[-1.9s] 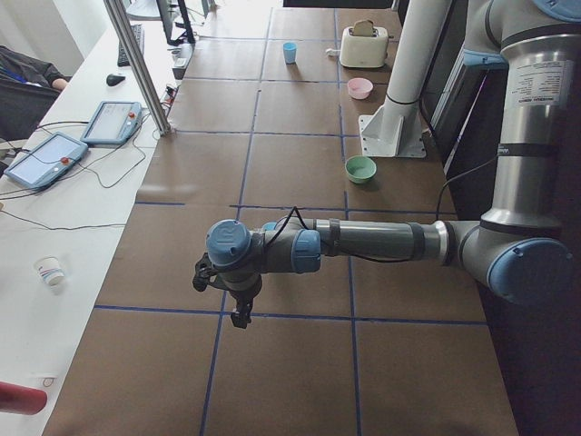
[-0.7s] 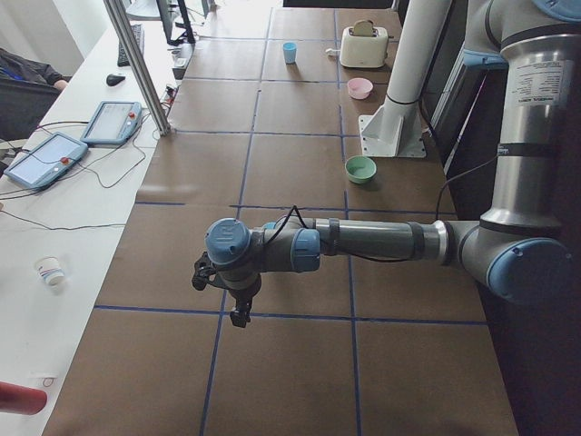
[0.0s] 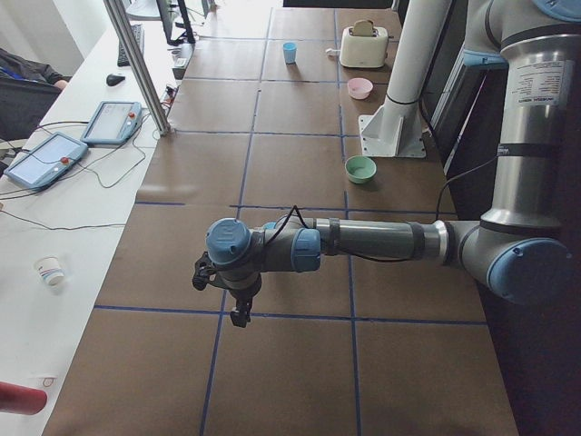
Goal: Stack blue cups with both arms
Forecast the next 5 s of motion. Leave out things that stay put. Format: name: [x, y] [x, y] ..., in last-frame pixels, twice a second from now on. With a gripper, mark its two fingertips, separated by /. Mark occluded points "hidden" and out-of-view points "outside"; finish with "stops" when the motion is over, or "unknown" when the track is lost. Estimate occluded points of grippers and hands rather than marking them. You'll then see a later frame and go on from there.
light blue cup: [273, 237] [273, 237] [273, 237] [273, 238] [272, 239] [272, 232] [274, 221] [272, 185] [272, 148] [278, 136] [283, 124]
robot's left gripper: [247, 316]/[257, 284] [248, 273]/[251, 243] [260, 251]/[260, 224] [268, 257]/[267, 232] [276, 255]/[274, 231] [277, 254]/[275, 234] [277, 240]/[277, 239] [274, 200]/[274, 199] [282, 143]/[282, 143] [289, 122]/[289, 122] [287, 126]/[287, 125]

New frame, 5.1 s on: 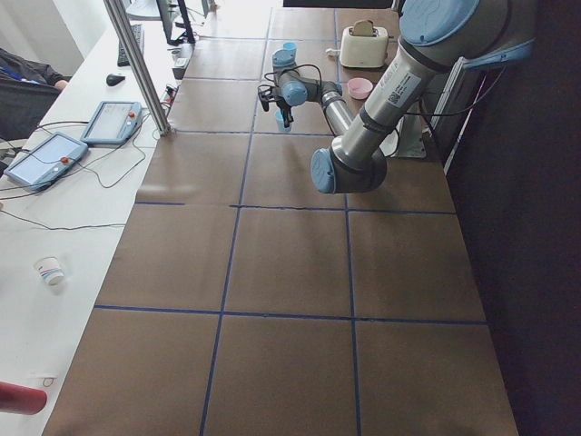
robot's left gripper: [287, 126]/[287, 126] [290, 129]/[289, 128] [290, 134]/[287, 125] [295, 132]/[290, 116] [297, 133]/[293, 116] [291, 152]/[290, 134] [291, 166]/[291, 146] [287, 179]/[288, 157] [284, 185]/[285, 163] [278, 205]/[282, 182] [266, 238]/[273, 214]
robot's right gripper: [286, 1]/outside [286, 1]/outside [286, 1]/outside [286, 1]/outside outside [280, 4]/outside [284, 23]/[285, 19] [288, 38]/[290, 33] [291, 47]/[293, 40] [291, 50]/[292, 46] [290, 47]/[290, 47]

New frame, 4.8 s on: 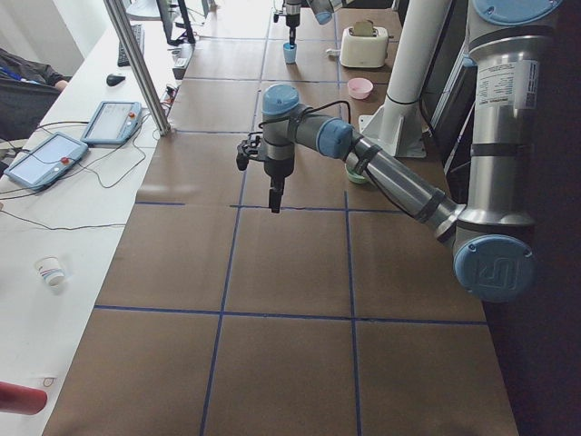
light blue cup: [290, 53] [284, 56] [279, 59] [279, 73] [284, 95] [285, 105] [284, 106] [284, 106] [285, 113] [286, 120] [287, 123]
robot's left gripper: [272, 223]/[277, 200] [258, 266]/[267, 240] [253, 301]/[263, 271] [254, 308]/[262, 276] stops
robot's right gripper: [290, 48]/[290, 48] [284, 46]/[284, 45] [273, 46]/[274, 46] [280, 71]/[281, 71] [286, 95]/[286, 94] [283, 102]/[283, 101] [282, 102]/[282, 102] [283, 102]/[283, 102] [282, 103]/[283, 101] [281, 103]/[285, 95] [279, 97]/[284, 89]

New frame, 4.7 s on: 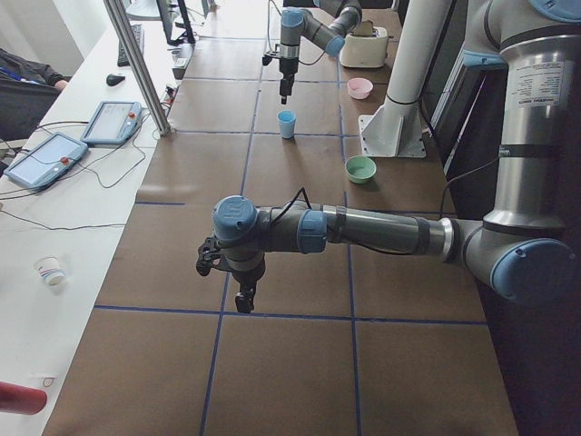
robot's left gripper: [251, 307]/[260, 275] [251, 307]/[259, 275] [251, 306]/[259, 274] [253, 309]/[261, 277] [258, 318]/[265, 285] [261, 333]/[267, 299] stops
robot's right gripper: [281, 102]/[286, 94] [277, 89]/[282, 81] [270, 57]/[272, 49] [269, 27]/[268, 19] [283, 9]/[281, 2] [286, 7]/[286, 0] [289, 5]/outside [292, 3]/outside stops

